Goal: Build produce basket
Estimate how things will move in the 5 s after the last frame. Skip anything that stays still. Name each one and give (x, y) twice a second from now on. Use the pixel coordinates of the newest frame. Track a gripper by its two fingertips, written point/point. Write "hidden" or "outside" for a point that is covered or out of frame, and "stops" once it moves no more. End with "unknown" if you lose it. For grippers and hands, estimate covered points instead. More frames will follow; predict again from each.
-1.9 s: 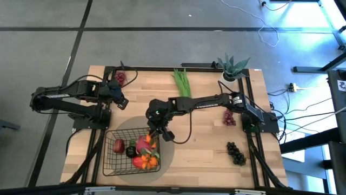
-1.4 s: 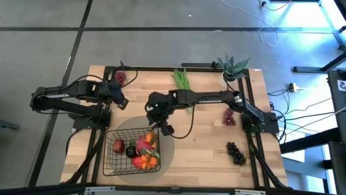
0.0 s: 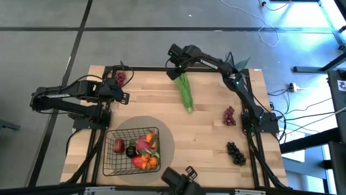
green corn cob in husk: (184, 90) (184, 90) (184, 90) (184, 91) (170, 82) (151, 87) (140, 94) (123, 117) (125, 132) (126, 140) (126, 138)
robot's left gripper: (121, 93)/(123, 94) (121, 93)/(123, 94) (121, 93)/(123, 94) (121, 93)/(123, 94) (120, 91)/(122, 92) (117, 87)/(117, 88) (111, 84)/(111, 84) stops
robot's right gripper: (176, 75)/(179, 74) (177, 78)/(179, 77) (178, 80)/(178, 80) (173, 78)/(173, 78) (168, 74)/(168, 74) (148, 76)/(148, 76) (134, 90)/(134, 90) (120, 112)/(120, 112) (117, 137)/(117, 137) (119, 150)/(119, 150) (119, 142)/(119, 142)

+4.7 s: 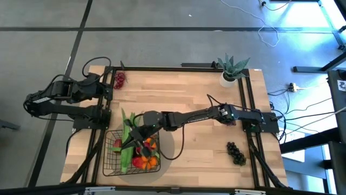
green corn cob in husk: (127, 143) (126, 135) (125, 126) (124, 118) (124, 119) (125, 119) (126, 121) (127, 122) (128, 124) (128, 128) (130, 136)
robot's left gripper: (112, 85)/(112, 85) (112, 85)/(112, 85) (114, 91)/(114, 91) (109, 90)/(109, 90) (107, 107)/(107, 107) (110, 119)/(110, 119) (121, 114)/(121, 114) (121, 117)/(121, 117) (121, 117)/(121, 117) (121, 116)/(121, 116) (121, 114)/(121, 114)
robot's right gripper: (120, 150)/(120, 150) (119, 135)/(119, 135) (119, 124)/(119, 124) (119, 112)/(119, 112) (119, 107)/(119, 107) (119, 105)/(119, 105) (120, 105)/(120, 105) (121, 109)/(121, 109) (124, 111)/(123, 108) (124, 117)/(122, 112) (126, 117)/(124, 112)

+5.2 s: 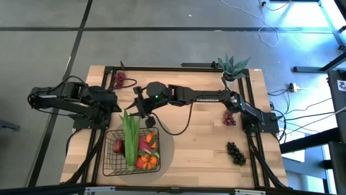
purple grape bunch: (229, 117) (229, 117) (229, 117) (229, 117) (229, 117) (229, 117) (231, 117) (232, 118) (217, 113) (190, 118) (162, 124)
robot's left gripper: (122, 111)/(122, 111) (120, 93)/(120, 93) (119, 90)/(119, 90) (119, 91)/(119, 91) (121, 94)/(121, 94) (124, 95)/(124, 95) stops
robot's right gripper: (128, 116)/(126, 110) (145, 108)/(144, 102) (175, 119)/(175, 114) (191, 131)/(191, 126) (217, 120)/(220, 117) (224, 117)/(227, 115) (227, 118)/(231, 116) (229, 118)/(230, 118) (215, 113)/(215, 113) (190, 106)/(190, 106) (161, 116)/(161, 116)

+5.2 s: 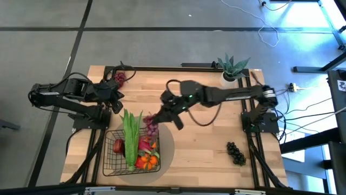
purple grape bunch: (151, 126) (134, 133) (120, 144) (119, 146) (119, 150) (118, 154) stops
robot's left gripper: (124, 95)/(124, 95) (124, 95)/(124, 95) (124, 95)/(124, 95) (124, 95)/(124, 95) (124, 95)/(124, 95) (121, 95)/(121, 95) (114, 89)/(114, 89) (112, 86)/(114, 87) (115, 84)/(118, 84) (118, 80)/(121, 80) (117, 80)/(120, 80)
robot's right gripper: (152, 122)/(152, 122) (135, 126)/(135, 126) (121, 143)/(121, 143) (121, 145)/(121, 145) (121, 148)/(120, 147) (121, 147)/(118, 143) (120, 119)/(120, 117) (139, 92)/(139, 91) (166, 68)/(166, 67) (173, 62)/(174, 61) (176, 57)/(176, 57)

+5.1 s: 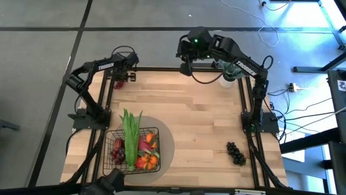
red grape bunch: (119, 80) (119, 80) (122, 80) (120, 86) (118, 96) (116, 109) (115, 123) (114, 136) (116, 145) (117, 143) (117, 142)
robot's left gripper: (118, 81)/(120, 81) (117, 81)/(120, 81) (119, 82)/(119, 82) (116, 82)/(116, 82) (113, 94)/(113, 94) (112, 106)/(112, 106) (107, 122)/(107, 122) (112, 131)/(112, 131) (114, 140)/(114, 140) (117, 137)/(117, 138) (116, 132)/(116, 134)
robot's right gripper: (176, 56)/(176, 56) (177, 55)/(177, 54) (178, 55)/(178, 55) (179, 57)/(179, 56) (179, 57)/(179, 56) (178, 58)/(179, 58) (177, 67)/(177, 66) (179, 81)/(179, 81) (179, 81)/(179, 81) (178, 80)/(178, 80) (181, 84)/(181, 84)

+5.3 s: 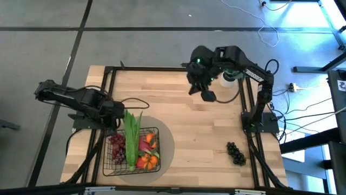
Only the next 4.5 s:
black grape bunch: (236, 154) (236, 154) (236, 154) (236, 154) (236, 154) (236, 154) (236, 154) (236, 154) (222, 150) (198, 136)
robot's left gripper: (116, 128)/(116, 131) (133, 115)/(133, 118) (137, 114)/(137, 117) (140, 111)/(140, 114) stops
robot's right gripper: (189, 95)/(189, 95) (195, 111)/(195, 111) (217, 125)/(217, 125) (232, 139)/(232, 139) (232, 141)/(234, 139) (231, 145)/(235, 142) (231, 147)/(234, 144) (230, 145)/(232, 144) (224, 145)/(224, 145) (201, 135)/(201, 135)

